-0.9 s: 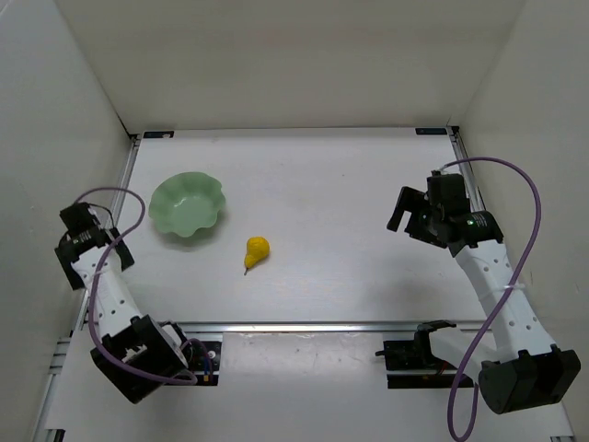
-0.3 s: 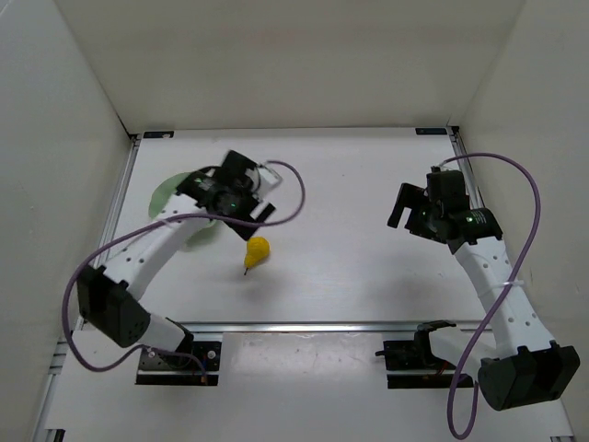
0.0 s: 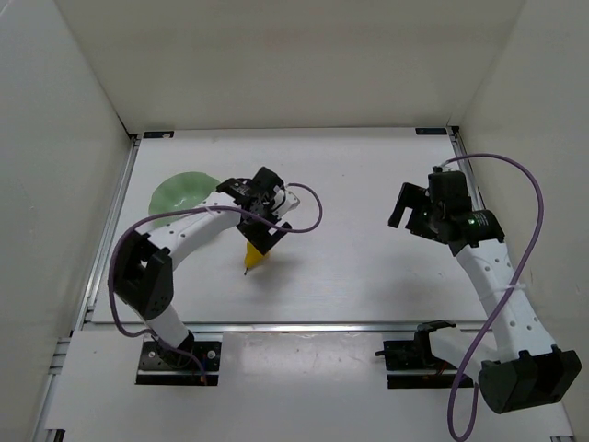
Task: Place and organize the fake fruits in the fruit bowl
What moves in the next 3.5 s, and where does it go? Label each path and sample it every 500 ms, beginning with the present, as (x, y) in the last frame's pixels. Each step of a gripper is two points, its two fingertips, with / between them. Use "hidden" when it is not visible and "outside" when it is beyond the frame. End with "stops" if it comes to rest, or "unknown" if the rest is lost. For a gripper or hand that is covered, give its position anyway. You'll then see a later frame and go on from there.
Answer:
yellow pear: (257, 250) (259, 250) hidden hidden (184, 204) (191, 199) stops
robot's left gripper: (244, 230)/(265, 252) (253, 242)/(268, 255) (224, 191)/(243, 203) (162, 198)/(184, 203) (168, 197)/(198, 203) (132, 163)/(170, 167) (133, 271)/(163, 273) (118, 294)/(148, 290)
robot's right gripper: (391, 220)/(423, 231) (393, 220)/(426, 231) (395, 220)/(428, 231) (340, 197)/(368, 201) (324, 198)/(351, 199) (327, 198)/(356, 200) (392, 209)/(424, 226) (395, 215)/(428, 232)

